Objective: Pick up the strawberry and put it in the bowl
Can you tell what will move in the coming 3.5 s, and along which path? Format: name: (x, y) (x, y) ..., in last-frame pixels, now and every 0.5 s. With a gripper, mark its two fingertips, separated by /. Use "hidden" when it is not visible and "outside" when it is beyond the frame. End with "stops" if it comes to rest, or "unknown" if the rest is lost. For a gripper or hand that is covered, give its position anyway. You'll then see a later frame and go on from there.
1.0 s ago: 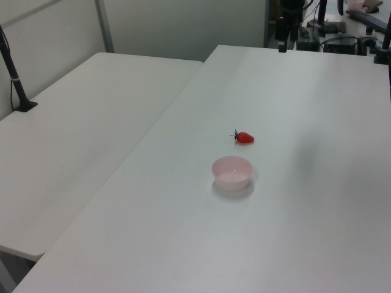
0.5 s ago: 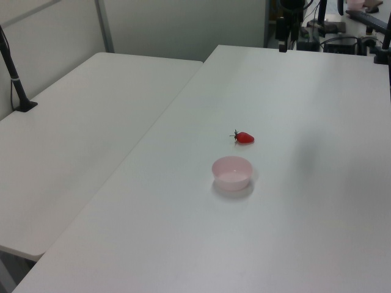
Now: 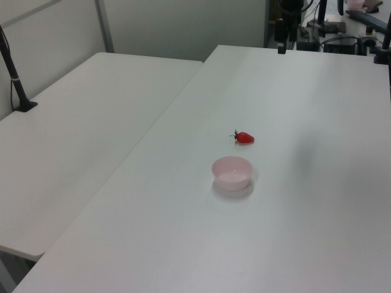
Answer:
red strawberry: (244, 137) (244, 137) (244, 137) (244, 138) (243, 137) (238, 138) (231, 157) (236, 171)
robot gripper: (282, 53)/(293, 42) (258, 82)/(267, 68) (243, 119)/(249, 104) (239, 140)/(242, 127) (240, 142)/(241, 135) (234, 144)/(235, 136) (226, 159)/(229, 149) (231, 156)/(238, 136)

